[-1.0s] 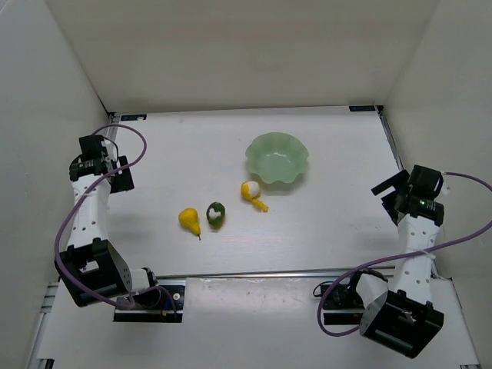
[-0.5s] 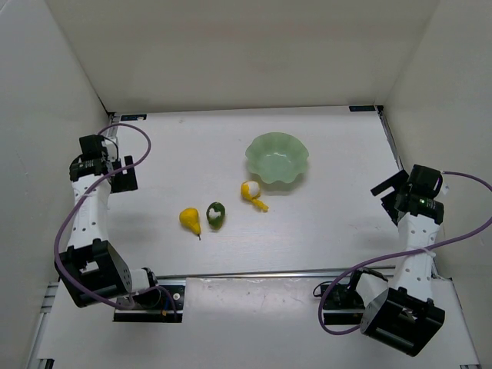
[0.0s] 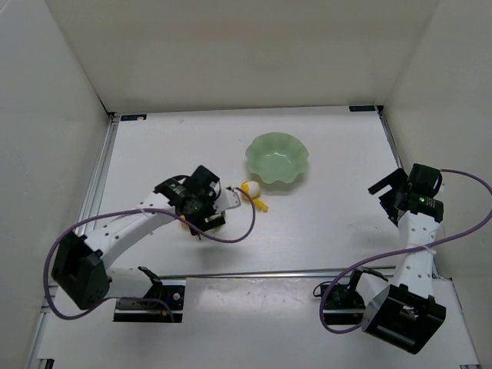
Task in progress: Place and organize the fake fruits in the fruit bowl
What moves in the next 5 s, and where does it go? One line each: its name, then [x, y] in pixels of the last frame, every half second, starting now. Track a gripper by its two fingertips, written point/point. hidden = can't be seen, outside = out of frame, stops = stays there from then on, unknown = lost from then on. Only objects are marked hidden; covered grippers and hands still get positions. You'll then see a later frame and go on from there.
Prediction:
yellow pear: [190, 221] [190, 221] [193, 223] [192, 219] hidden [269, 158] stops
partly peeled yellow lemon: [253, 194] [253, 194] [253, 194] [253, 194] [253, 194] [253, 194] [253, 194] [253, 194] [254, 194] [250, 191] [286, 151]
robot's left gripper: [193, 202]/[201, 227] [189, 212]/[191, 236] [187, 216]/[190, 234] [188, 203]/[193, 220] [235, 136]/[245, 150] [258, 129]/[272, 147] [210, 122]/[231, 136] [155, 148]/[180, 156] [148, 151]/[173, 157] [154, 160]/[177, 170] [188, 182]/[205, 200]
robot's right gripper: [372, 192]/[390, 215] [370, 195]/[388, 217] [368, 198]/[386, 220] [366, 198]/[384, 220] [360, 196]/[379, 217] [318, 201]/[343, 209] [260, 200]/[284, 197] [239, 191]/[264, 194] [243, 191]/[261, 194] [232, 197]/[247, 196] [272, 146]/[291, 152]

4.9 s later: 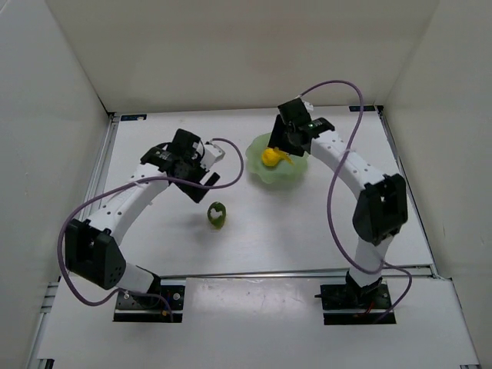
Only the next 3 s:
partly peeled yellow lemon: [286, 149] [285, 163] stops
green fruit with white patch: [216, 214] [216, 216] hidden hidden hidden hidden [263, 165]
robot's left gripper: [184, 180]/[202, 197] [208, 204]/[221, 223] [211, 211]/[220, 223] [226, 177]/[235, 188] [255, 141]/[271, 157] [174, 101]/[199, 112] [109, 204]/[137, 205]
robot's right gripper: [271, 146]/[288, 152] [287, 139]/[311, 147] [297, 160]/[322, 168] [314, 166]/[339, 177] [340, 168]/[363, 184] [346, 173]/[369, 190] [360, 180]/[384, 197]

